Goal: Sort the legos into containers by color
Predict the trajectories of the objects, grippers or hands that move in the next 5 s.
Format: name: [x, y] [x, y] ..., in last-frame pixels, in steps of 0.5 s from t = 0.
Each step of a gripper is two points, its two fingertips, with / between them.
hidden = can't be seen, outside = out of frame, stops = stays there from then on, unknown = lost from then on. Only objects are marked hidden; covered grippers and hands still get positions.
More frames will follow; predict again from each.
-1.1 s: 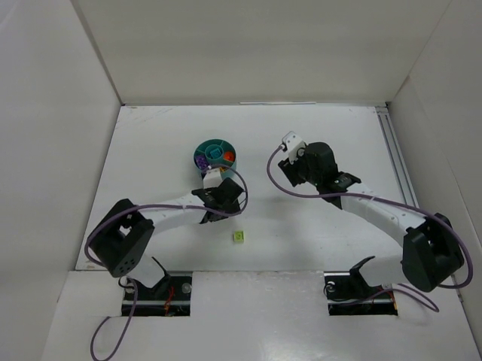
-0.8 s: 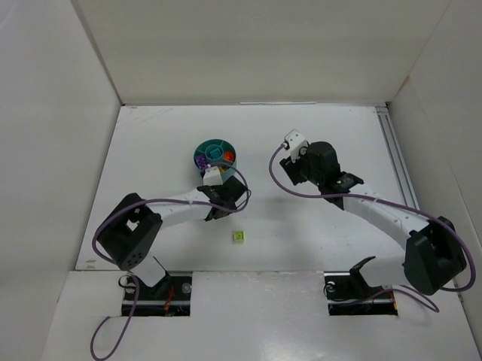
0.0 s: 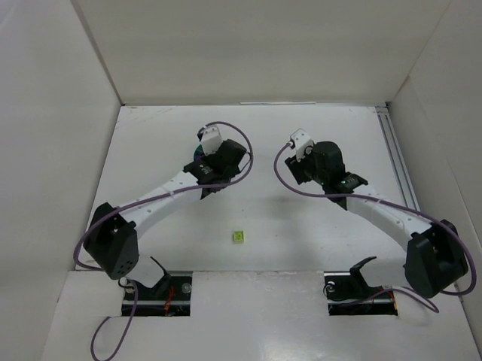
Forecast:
robot's left gripper: [223, 168]/[230, 165] [199, 133]/[206, 129] [207, 136]/[212, 133] [203, 140]/[212, 135] [200, 143]/[214, 135] [186, 162]/[208, 147] [187, 196]/[209, 181] [187, 196]/[210, 181] [185, 196]/[207, 181] [160, 193]/[175, 171] [153, 196]/[167, 173]
robot's right gripper: [291, 168]/[303, 158] [299, 166]/[311, 157] [300, 169]/[312, 160] [300, 171]/[311, 162] [299, 171]/[310, 162] [250, 213]/[256, 192] [242, 249]/[241, 228] [234, 244]/[234, 229] [234, 238]/[233, 229] [230, 153]/[234, 143] [209, 142]/[213, 134]

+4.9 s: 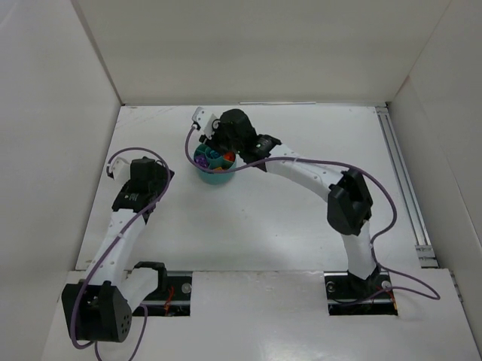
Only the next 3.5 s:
robot's left gripper: [153, 196]/[167, 173] [154, 197]/[169, 174] [154, 197]/[169, 175] [154, 196]/[169, 175] [154, 195]/[170, 174] [154, 195]/[170, 174] [157, 192]/[174, 173] [161, 183]/[179, 165]
robot's right gripper: [209, 142]/[214, 133] [200, 137]/[205, 130] [200, 144]/[205, 137] [202, 144]/[209, 133] [201, 145]/[212, 129] [206, 136]/[213, 126] [255, 137]/[274, 118] [305, 177]/[330, 164]

